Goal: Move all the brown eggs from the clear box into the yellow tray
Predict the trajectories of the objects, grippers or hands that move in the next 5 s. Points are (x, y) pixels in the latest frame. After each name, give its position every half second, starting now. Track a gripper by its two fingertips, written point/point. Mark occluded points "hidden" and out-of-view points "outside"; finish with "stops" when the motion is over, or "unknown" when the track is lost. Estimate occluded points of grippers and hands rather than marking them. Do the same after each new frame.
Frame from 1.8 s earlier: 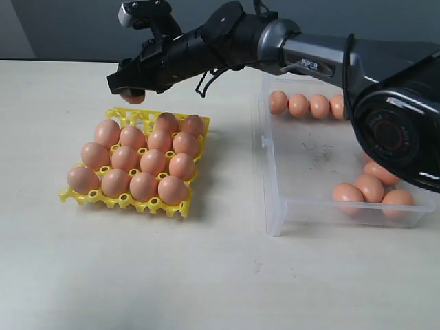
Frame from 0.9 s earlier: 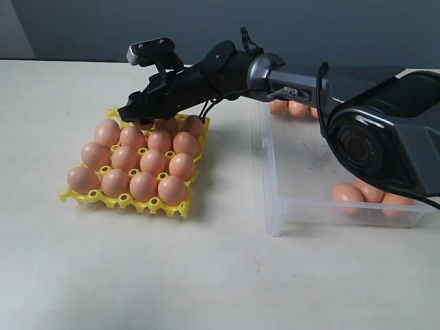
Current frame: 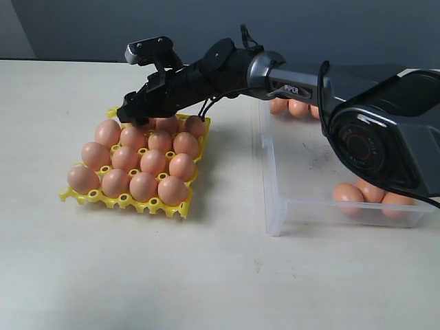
robot's right gripper: (120, 115)/(146, 105) (116, 90)/(134, 81) (172, 81)/(174, 80) (219, 42)/(222, 40) outside outside outside outside outside outside (308, 132)/(308, 132)

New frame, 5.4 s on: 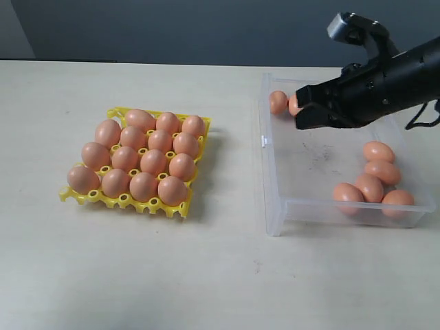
robot's right gripper: (296, 123)/(296, 123) (198, 86)/(198, 86) (136, 104)/(150, 94) (118, 117)/(139, 104) (116, 108)/(135, 97) (121, 120)/(140, 108) (121, 123)/(142, 110) (122, 100)/(123, 99) (169, 51)/(169, 51) outside outside

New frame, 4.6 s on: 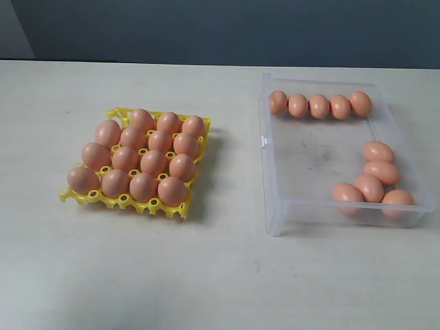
brown egg: (378, 153) (378, 153) (378, 153) (378, 153) (378, 153) (378, 153) (375, 151) (371, 148) (366, 146) stops
robot's right gripper: outside outside outside (403, 77)/(403, 77) (329, 116)/(350, 112) (356, 143)/(382, 133) (360, 158)/(390, 147) (352, 153)/(380, 141) (348, 146)/(372, 135) stops

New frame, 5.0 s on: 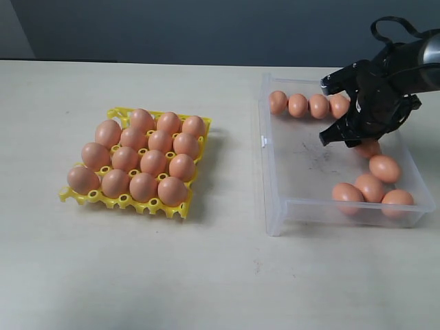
brown egg: (366, 146) (298, 127) (229, 108) (195, 103) (133, 112) (105, 105) (106, 95) (109, 95) (114, 101) (116, 102) (118, 105)
robot's right gripper: (349, 145)/(374, 135) (329, 92)/(357, 85) (205, 64)/(231, 57) (181, 106)/(205, 96) (113, 103)/(134, 92) (86, 96)/(106, 84) (79, 86)/(98, 74) (92, 92)/(111, 81) (98, 98)/(117, 87) (100, 99)/(119, 88) (103, 102)/(122, 91)

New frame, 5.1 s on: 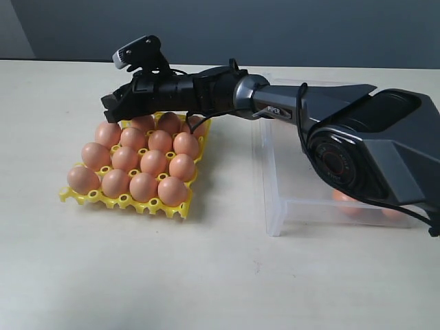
brown egg: (118, 105) (118, 113) stops
robot's right gripper: (103, 102)/(122, 91) (99, 110)/(117, 96) (98, 109)/(119, 94) (87, 69)/(109, 55) outside outside outside outside outside outside outside

